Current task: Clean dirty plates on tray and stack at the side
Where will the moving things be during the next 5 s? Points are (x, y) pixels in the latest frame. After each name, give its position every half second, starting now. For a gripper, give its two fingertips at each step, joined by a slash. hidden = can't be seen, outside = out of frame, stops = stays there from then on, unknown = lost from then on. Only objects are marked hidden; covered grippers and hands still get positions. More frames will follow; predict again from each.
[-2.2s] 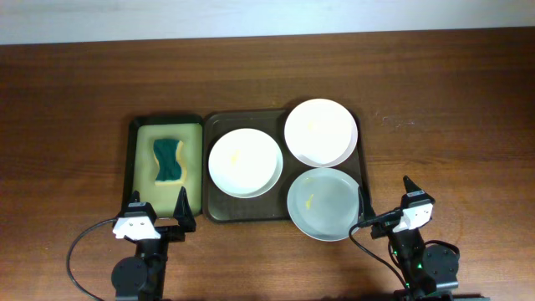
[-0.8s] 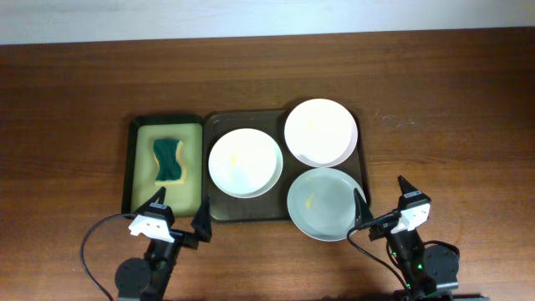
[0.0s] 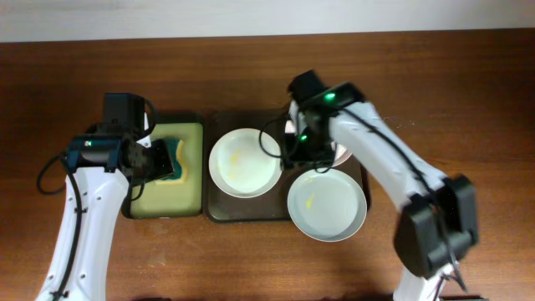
green and yellow sponge: (169, 161) (169, 161) (169, 161) (169, 161) (169, 161) (169, 162) (169, 163) (158, 123) (179, 113) (213, 134) (227, 156)
robot's left gripper: (153, 168)/(167, 163) (145, 173)/(158, 168) (145, 173)/(158, 168) (138, 168)/(157, 161) (140, 167)/(168, 156) (157, 163)/(180, 159) (168, 160)/(168, 160) (142, 110)/(142, 110) (157, 119)/(157, 119) (226, 143)/(226, 143) (224, 155)/(224, 155)
robot's right gripper: (284, 167)/(306, 166) (279, 165)/(283, 165) (279, 169)/(285, 170) (283, 169)/(283, 169) (280, 165)/(280, 165) stops

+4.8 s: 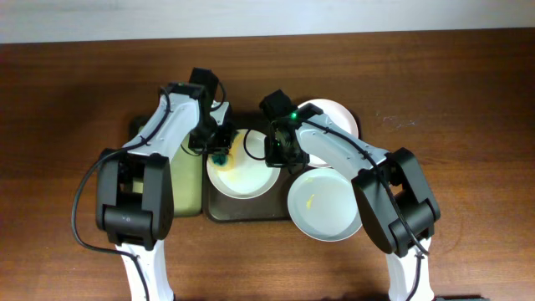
green and yellow sponge: (224, 151) (231, 164) (233, 174) (145, 148) (142, 158) (122, 166) (106, 173) (106, 173) (114, 169) (121, 164) (127, 163)
white plate: (243, 164) (247, 166) (248, 167) (245, 163) (232, 148) (188, 116) (158, 94) (187, 114) (325, 126) (412, 131) (411, 131)
robot's left gripper: (223, 151)/(223, 151) (232, 162)/(232, 162) (255, 183)/(255, 183) (146, 150)/(146, 150) (147, 155)/(147, 155) (102, 167)/(102, 167) (97, 168)/(97, 168) (98, 169)/(98, 169) (109, 164)/(109, 164) (115, 159)/(115, 159) (125, 158)/(125, 158)
robot's right gripper: (278, 163)/(279, 163) (281, 163)/(281, 163) (281, 163)/(282, 163) (275, 163)/(284, 163) (276, 145)/(276, 145) (214, 123)/(214, 123) (181, 82)/(181, 82) (199, 117)/(200, 117) (407, 106)/(407, 106) (421, 135)/(445, 149) (351, 144)/(367, 146)

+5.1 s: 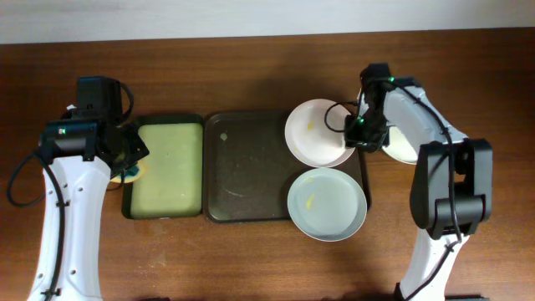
green and yellow sponge: (128, 163) (131, 162) (171, 156) (212, 149) (235, 146) (237, 151) (244, 156) (266, 162) (207, 170) (126, 179) (109, 181)
pale pink plate: (321, 133) (265, 160) (262, 160) (259, 160) (256, 159) (255, 159) (258, 159) (262, 162) (249, 147) (233, 129) (162, 105)
robot's left gripper: (125, 158)/(125, 158) (130, 156)/(130, 156) (221, 138)/(221, 138) (234, 147)/(234, 147) (235, 144)/(235, 144) (234, 149)/(234, 149) (245, 159)/(245, 159) (264, 162)/(264, 162) (135, 146)/(135, 146) (124, 172)/(124, 172) (99, 173)/(99, 173)
robot's right gripper: (347, 146)/(359, 148) (298, 154)/(298, 154) (298, 152)/(305, 153) (295, 162)/(300, 162) (283, 158)/(295, 160) (290, 159)/(290, 159) (294, 158)/(295, 158) (296, 157)/(296, 157) (290, 160)/(299, 161) (267, 120)/(267, 120) (187, 98)/(187, 98)

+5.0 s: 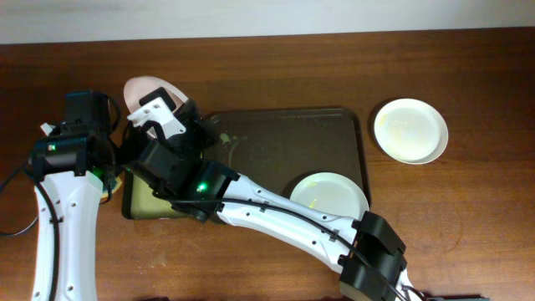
green and yellow sponge: (109, 181) (111, 182) (149, 153) (153, 152) (153, 153) (158, 152) (197, 145) (260, 157) (259, 156) (258, 154) (262, 158)
pale pink plate: (159, 104) (201, 124) (397, 129) (410, 130) stops
light blue plate: (329, 209) (329, 209) (329, 209) (329, 209) (324, 202) (292, 157) (290, 159) (284, 164) stops
robot's left gripper: (99, 173)/(99, 173) (101, 175)/(101, 175) (153, 153)/(153, 153) (155, 156)/(155, 156) (155, 156)/(155, 156) (155, 155)/(155, 155) (201, 141)/(201, 141) (260, 154)/(260, 154) (260, 157)/(260, 157) (256, 155)/(256, 155) (261, 159)/(261, 159)
robot's right gripper: (192, 104)/(192, 104) (222, 110)/(222, 110) (443, 131)/(459, 141) (408, 196)/(412, 199) (360, 230)/(364, 232) (321, 166)/(324, 167) (324, 154)/(324, 154) (314, 163)/(317, 164) (310, 159)/(322, 158) (317, 160)/(318, 160) (317, 160)/(317, 160)

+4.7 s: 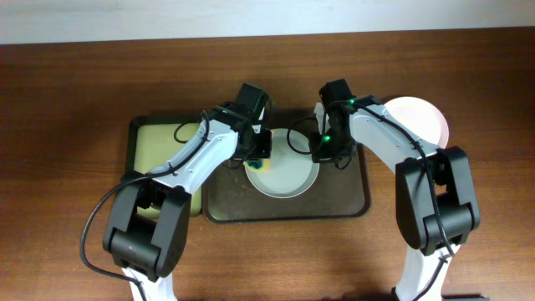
green and yellow sponge: (259, 153) (265, 162) (212, 161) (164, 165) (172, 171) stops
light blue plate: (282, 163) (282, 164) (285, 164) (287, 164) (287, 164) (235, 138) (187, 128) (365, 112) (411, 116) (411, 127) (410, 129)
robot's left gripper: (257, 152)/(257, 152) (264, 162)/(264, 162) (302, 167)/(302, 167) (160, 166)/(160, 166) (132, 151)/(176, 141) (114, 164)/(164, 152) stops
robot's right gripper: (317, 160)/(318, 160) (317, 160)/(317, 160) (322, 159)/(322, 159) (321, 159)/(321, 159) (316, 162)/(324, 162) (285, 115)/(285, 115) (202, 95)/(203, 95) (410, 109)/(410, 109) (433, 130)/(459, 149) (379, 130)/(414, 143) (432, 168)/(512, 150)

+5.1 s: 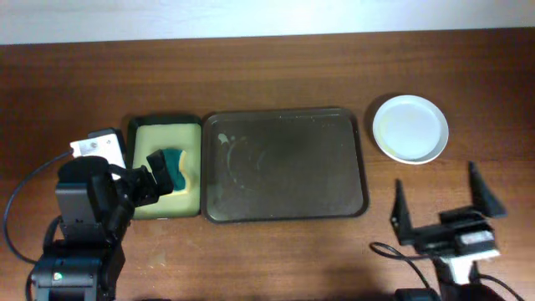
robot's left gripper: (114, 164)/(164, 152) (114, 164)/(164, 152) (114, 164)/(164, 152) (91, 186)/(149, 186) (133, 194)/(176, 188) stops
robot's right gripper: (403, 176)/(471, 159) (356, 191)/(398, 176) stops

